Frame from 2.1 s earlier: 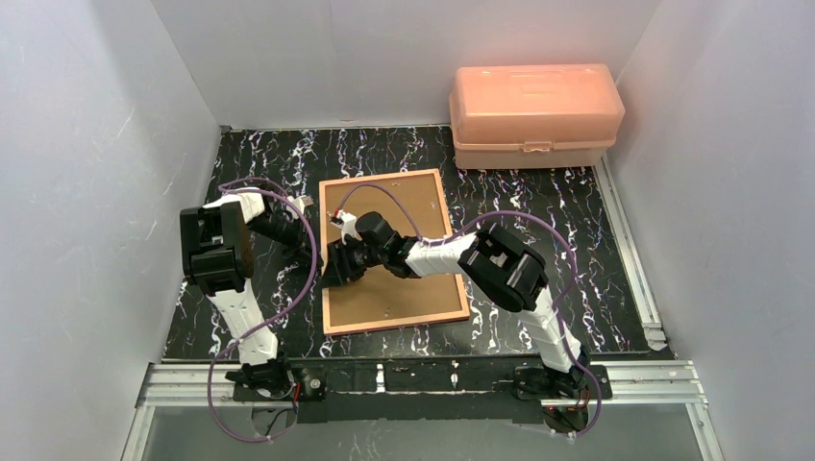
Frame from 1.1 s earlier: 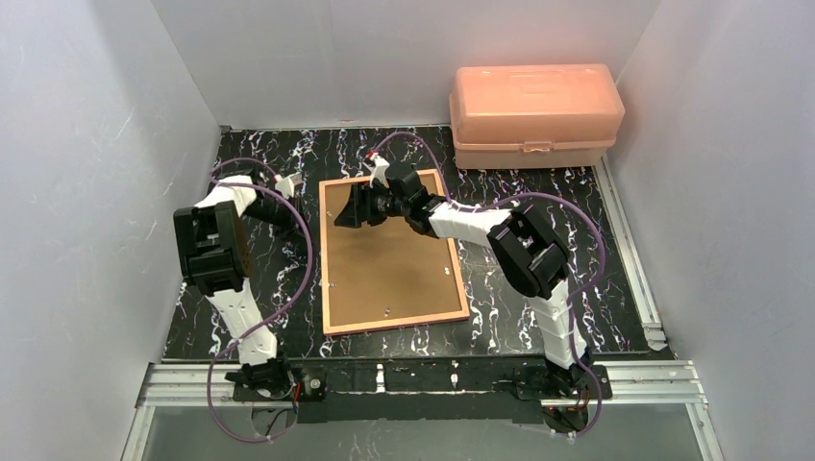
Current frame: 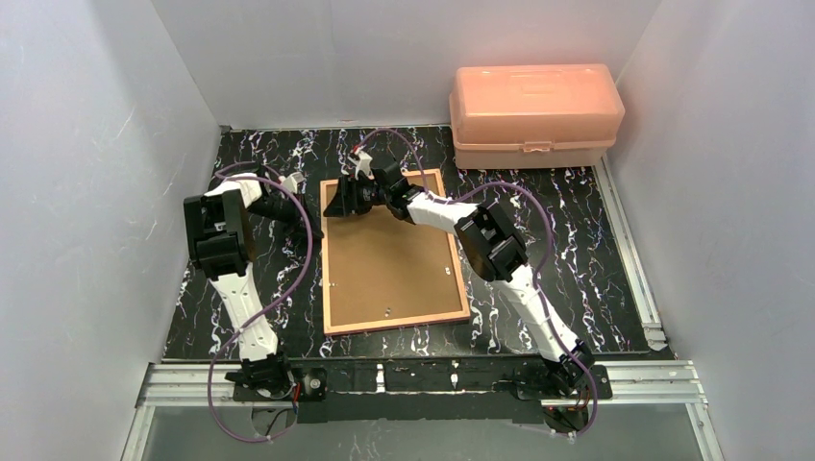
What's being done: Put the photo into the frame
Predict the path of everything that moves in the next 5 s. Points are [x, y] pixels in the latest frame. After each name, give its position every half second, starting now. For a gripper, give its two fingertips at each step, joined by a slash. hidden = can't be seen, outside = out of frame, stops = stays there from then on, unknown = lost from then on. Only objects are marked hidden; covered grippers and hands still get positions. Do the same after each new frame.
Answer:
robot's left gripper: [322, 236]/[324, 235] [332, 239]/[333, 238] [332, 239]/[333, 239] [332, 239]/[333, 239] [332, 239]/[333, 239] [332, 239]/[333, 239] [332, 241]/[333, 240] [331, 243]/[332, 242] [328, 244]/[329, 243] [314, 278]/[316, 279] [328, 289]/[329, 291]
robot's right gripper: [325, 213]/[339, 210] [326, 213]/[339, 209] [328, 215]/[340, 210] [329, 217]/[339, 213] [330, 218]/[339, 214] [329, 219]/[337, 214] [330, 220]/[337, 216] [328, 224]/[335, 219] [329, 222]/[342, 215] [429, 190]/[459, 194] [441, 217]/[469, 227]

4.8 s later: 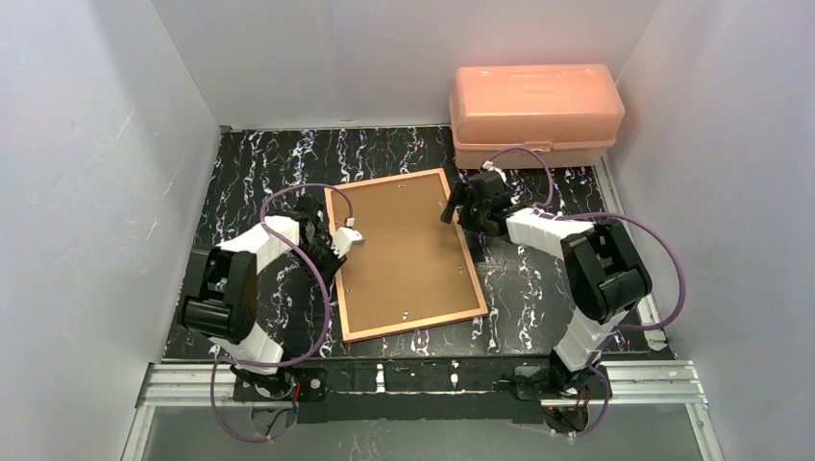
wooden picture frame: [400, 251] [391, 249] [381, 248] [379, 250] [379, 250] [382, 252] [389, 260] [400, 273] [401, 270] [408, 268] [418, 273]
robot's left gripper: [326, 288]/[327, 290] [340, 297]/[341, 299] [348, 317]/[349, 319] [322, 222]/[325, 223] [290, 206]/[294, 206] [297, 214]/[300, 213] [305, 243]/[306, 243] [307, 260]/[308, 259] [314, 237]/[316, 236] [319, 258]/[320, 258] [321, 264]/[323, 264]
robot's right gripper: [443, 217]/[472, 226] [420, 195]/[445, 206] [383, 189]/[409, 195] [418, 189]/[448, 196] [450, 254]/[479, 267] [446, 266]/[474, 279] [455, 258]/[481, 274] [471, 263]/[500, 279] [467, 270]/[494, 288] [471, 238]/[495, 257] [475, 212]/[504, 227]

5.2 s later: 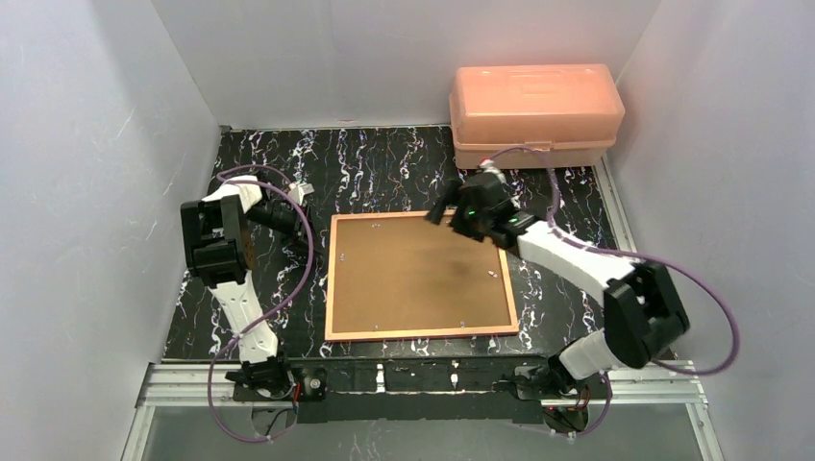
robot's left gripper: [321, 253]/[325, 252] [328, 254]/[330, 253] [329, 254]/[330, 253] [329, 253]/[330, 253] [329, 253]/[330, 253] [329, 254]/[330, 253] [329, 254]/[330, 253] [329, 254]/[330, 253] [329, 254]/[330, 253] [312, 270]/[313, 270] [319, 296]/[319, 297]
robot's right gripper: [427, 217]/[455, 229] [353, 245]/[376, 254] [333, 244]/[352, 254] [325, 248]/[344, 258] [324, 248]/[342, 258] [322, 248]/[340, 257] [321, 248]/[340, 257] [319, 247]/[338, 256] [322, 248]/[343, 256] [449, 187]/[478, 201] [489, 233]/[519, 249]

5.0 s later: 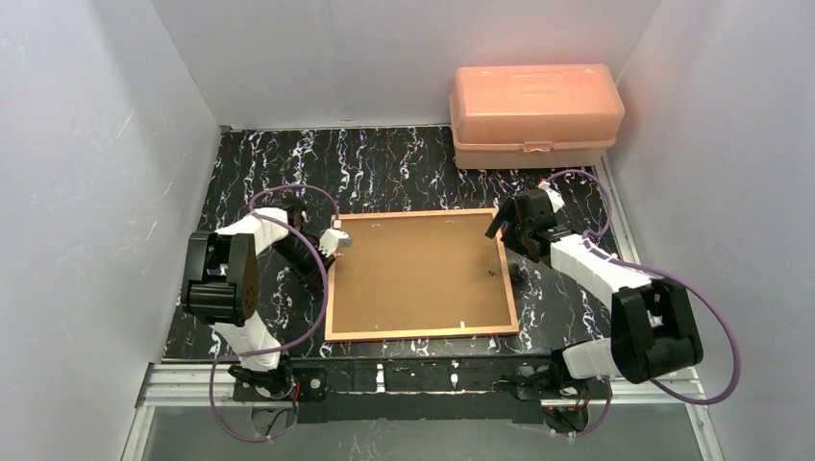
wooden picture frame: [418, 273] [409, 268] [383, 256] [368, 250] [367, 250] [367, 250] [377, 253] [415, 256] [426, 255] stops
robot's left gripper: [318, 296]/[319, 297] [319, 297]/[319, 297] [302, 313]/[303, 314] [309, 319]/[310, 320] [309, 269]/[311, 270] [277, 223]/[278, 223] [290, 247]/[291, 247] [335, 281]/[336, 281] [346, 272]/[347, 272] stops
robot's right gripper: [490, 233]/[519, 249] [476, 228]/[503, 244] [417, 191]/[444, 201] [381, 174]/[409, 180] [395, 177]/[428, 180] [436, 247]/[467, 256] [443, 247]/[473, 259] [449, 244]/[478, 258] [388, 267]/[415, 275] [359, 273]/[384, 280] [353, 273]/[378, 280]

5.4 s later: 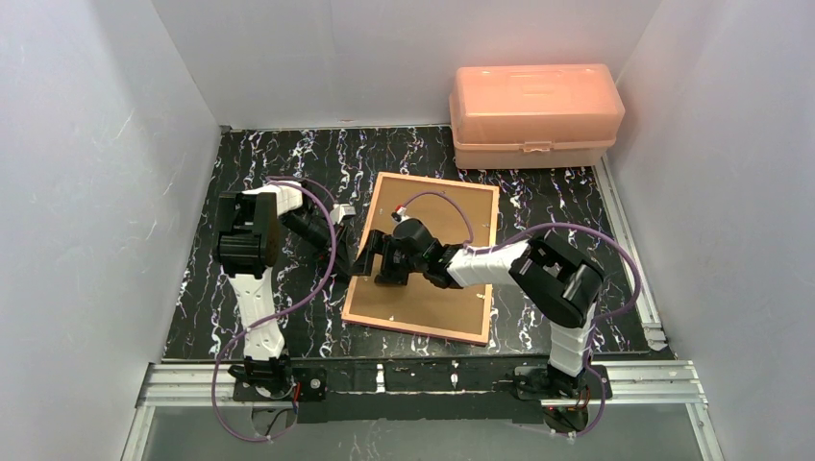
robot's left gripper: [349, 276]/[352, 275] [352, 277]/[355, 276] [353, 277]/[354, 276] [353, 277]/[354, 276] [354, 277]/[355, 277] [351, 279]/[352, 279] [339, 287]/[340, 287] [346, 295]/[347, 295] [348, 302]/[349, 303] [353, 301]/[354, 302] [326, 239]/[328, 238]
robot's right gripper: [350, 271]/[374, 278] [347, 270]/[371, 277] [344, 270]/[368, 277] [341, 269]/[364, 277] [337, 267]/[360, 275] [359, 235]/[384, 243] [478, 212]/[508, 226] [472, 223]/[500, 237] [453, 206]/[479, 221] [438, 200]/[466, 212] [408, 195]/[436, 203]

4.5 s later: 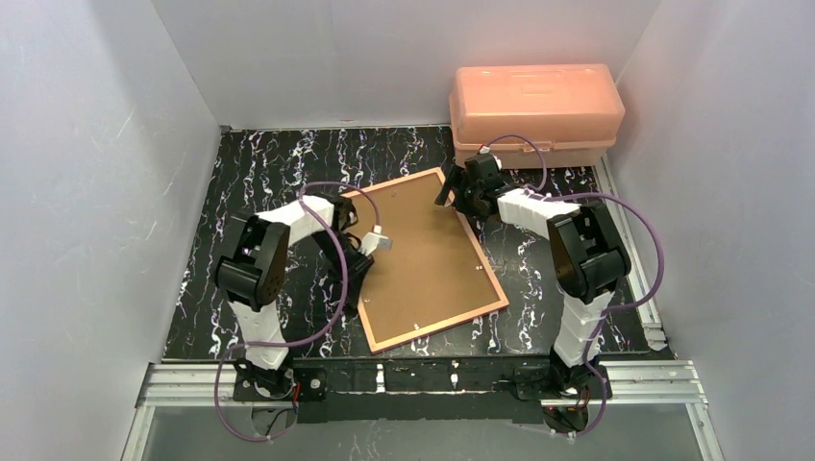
robot's left gripper: [354, 304]/[355, 305] [325, 238]/[327, 238] [334, 233]/[336, 232] stops
robot's right gripper: [438, 201]/[465, 212] [412, 193]/[441, 201] [353, 208]/[378, 212] [336, 217]/[359, 220] [330, 222]/[351, 225] [330, 226]/[350, 229] [329, 231]/[349, 234] [329, 231]/[349, 235] [325, 236]/[345, 240] [333, 238]/[354, 242] [335, 232]/[356, 236]

